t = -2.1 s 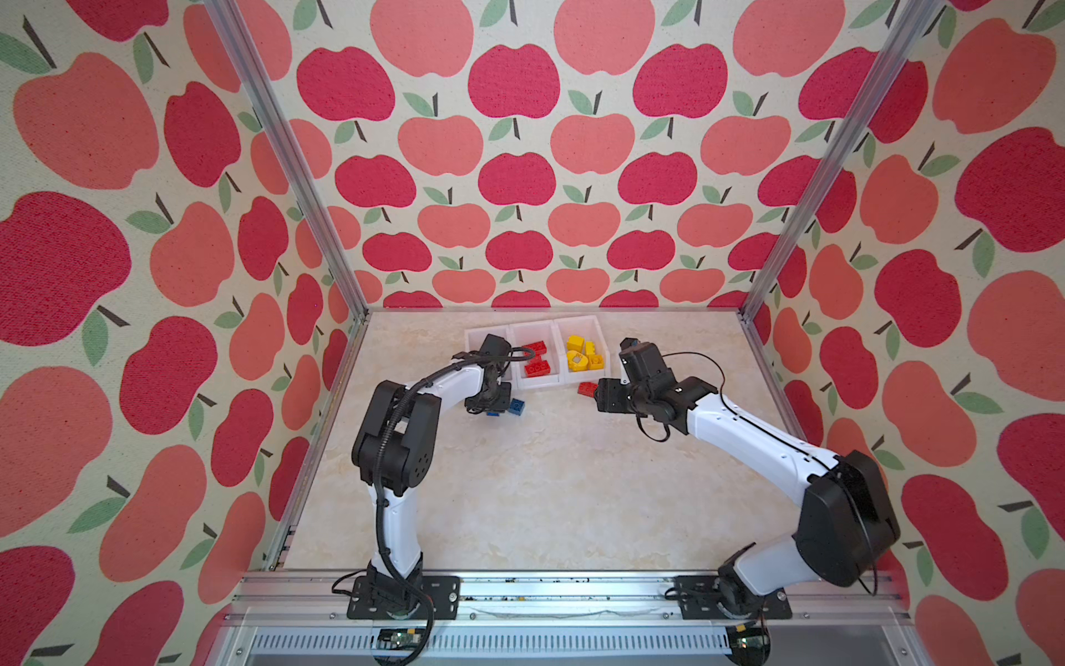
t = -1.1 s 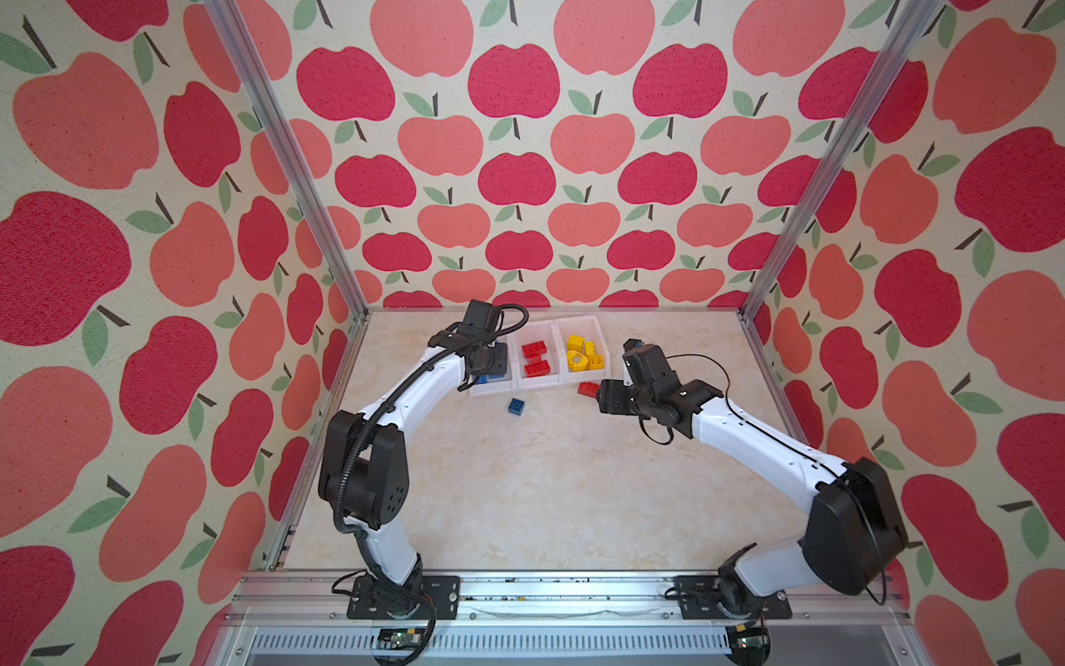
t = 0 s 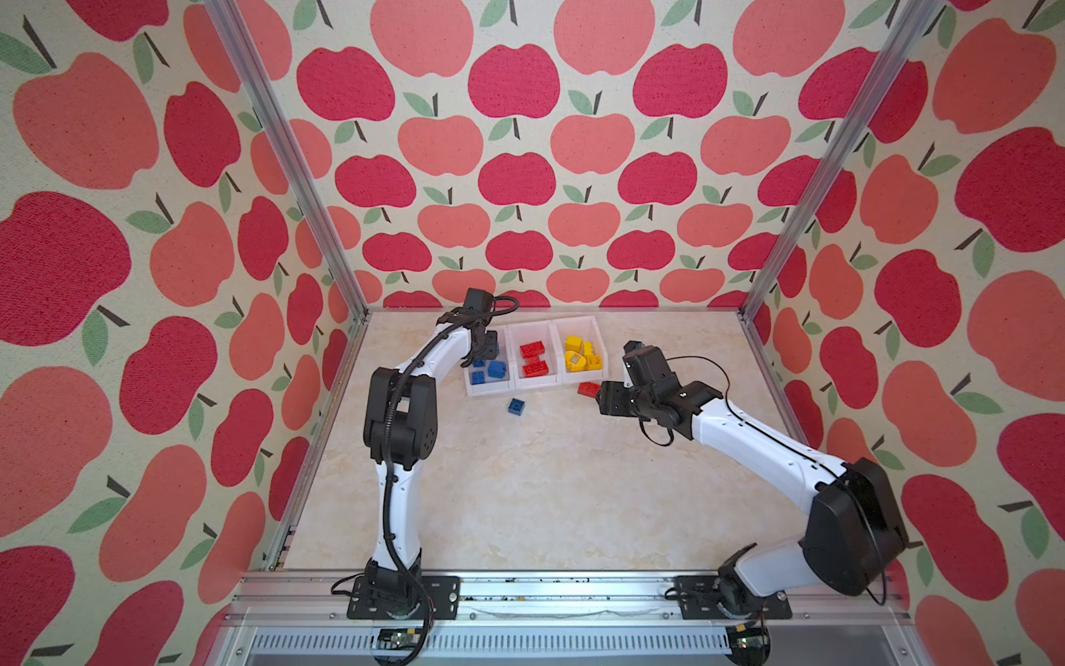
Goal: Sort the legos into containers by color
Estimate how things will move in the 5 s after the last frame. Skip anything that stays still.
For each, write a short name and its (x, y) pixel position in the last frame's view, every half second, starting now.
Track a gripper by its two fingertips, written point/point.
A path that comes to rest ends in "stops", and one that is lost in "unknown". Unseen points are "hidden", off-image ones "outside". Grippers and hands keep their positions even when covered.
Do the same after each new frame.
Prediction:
robot's left gripper: (471, 350)/(489, 350) (471, 347)/(491, 348) (471, 350)/(495, 349) (462, 373)/(491, 368) (458, 381)/(488, 375) stops
robot's right gripper: (597, 396)/(624, 398) (597, 396)/(624, 398) (598, 398)/(625, 400) (601, 401)/(632, 400) (589, 401)/(617, 398) (582, 397)/(609, 391) (580, 396)/(605, 388) (579, 400)/(599, 391) (583, 397)/(594, 391) (584, 403)/(594, 397) (585, 406)/(596, 401)

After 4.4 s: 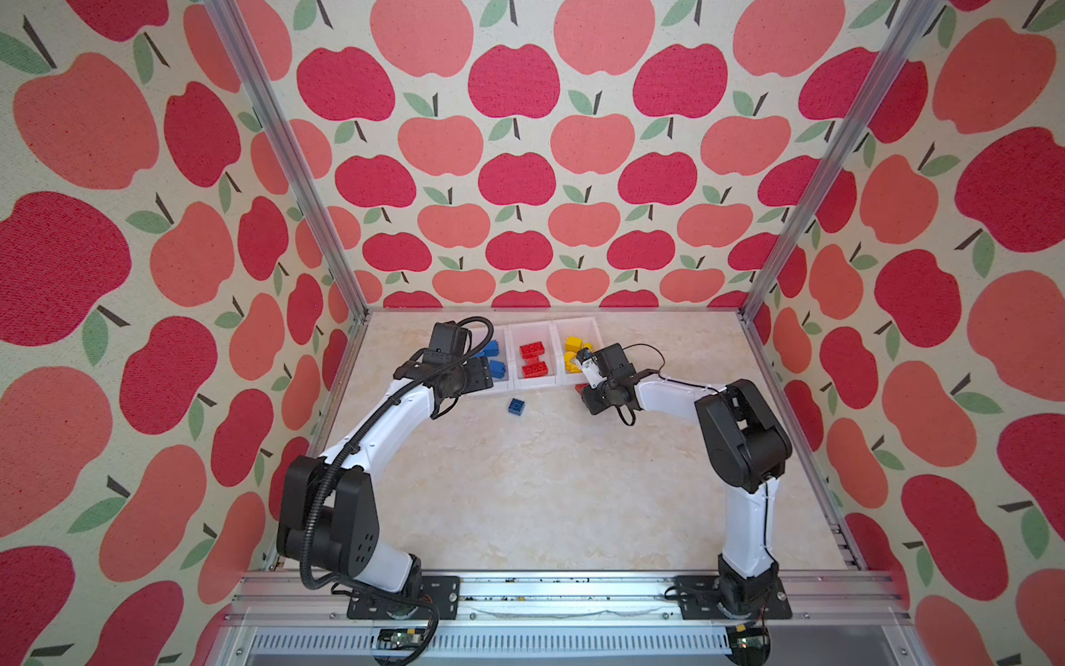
red lego brick: (587, 391) (586, 398) (586, 404) (579, 413) (566, 405) (544, 373) (535, 360) stops
robot's left gripper: (458, 381)/(489, 373) (454, 381)/(486, 373) (454, 381)/(485, 373) (453, 380)/(485, 372) (451, 383)/(483, 374) (450, 388)/(482, 379) (449, 388)/(481, 378) (450, 388)/(482, 378) (469, 396)/(500, 390) (497, 401)/(525, 401) (504, 404)/(526, 407)
robot's right gripper: (583, 399)/(593, 394) (586, 406)/(597, 401) (584, 414)/(595, 409) (585, 425)/(596, 420) (559, 411)/(571, 406) (535, 373)/(546, 369) (525, 360)/(542, 354) (525, 361)/(547, 353) (542, 369)/(571, 359) (578, 407)/(610, 400) (594, 406)/(626, 402)

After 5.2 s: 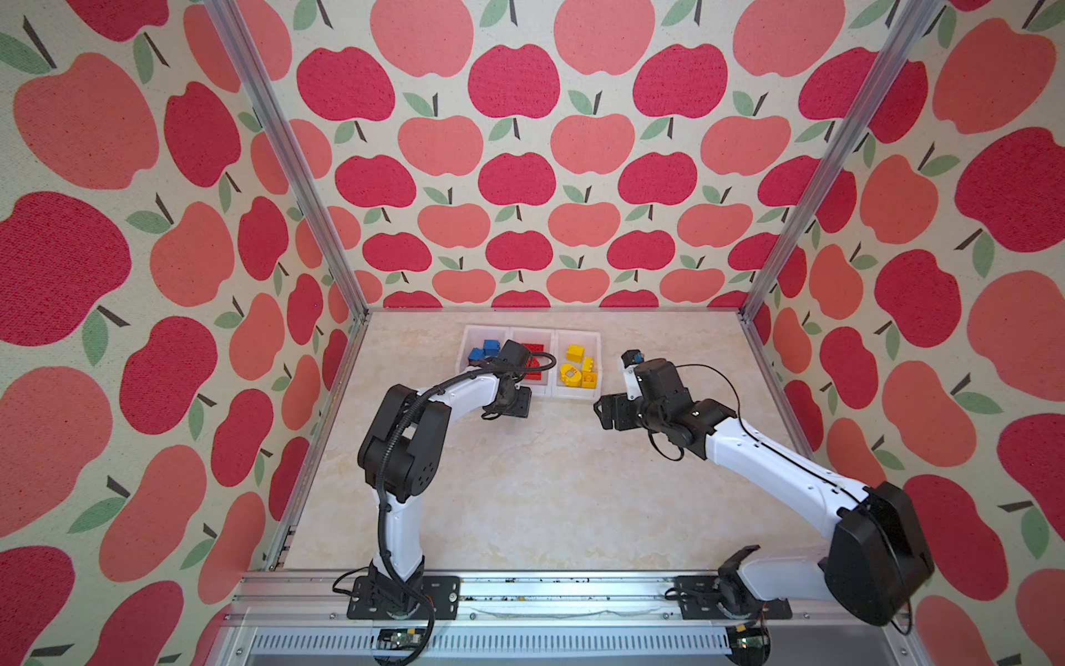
robot's left gripper: (505, 407)/(525, 409) (509, 405)/(526, 407) (513, 407)/(525, 409) (510, 408)/(522, 410) (495, 388)/(508, 389) (471, 355)/(483, 355) (478, 352)/(490, 352) (471, 354)/(498, 353) (458, 357)/(491, 356) (423, 379)/(464, 374) (376, 393)/(418, 383)
robot's right gripper: (595, 407)/(627, 403) (596, 406)/(629, 402) (597, 407)/(629, 404) (598, 407)/(630, 403) (598, 406)/(630, 403) (597, 406)/(629, 403) (597, 406)/(629, 403) (597, 406)/(629, 403) (604, 403)/(637, 400) (658, 389)/(700, 389) (680, 404)/(722, 403)

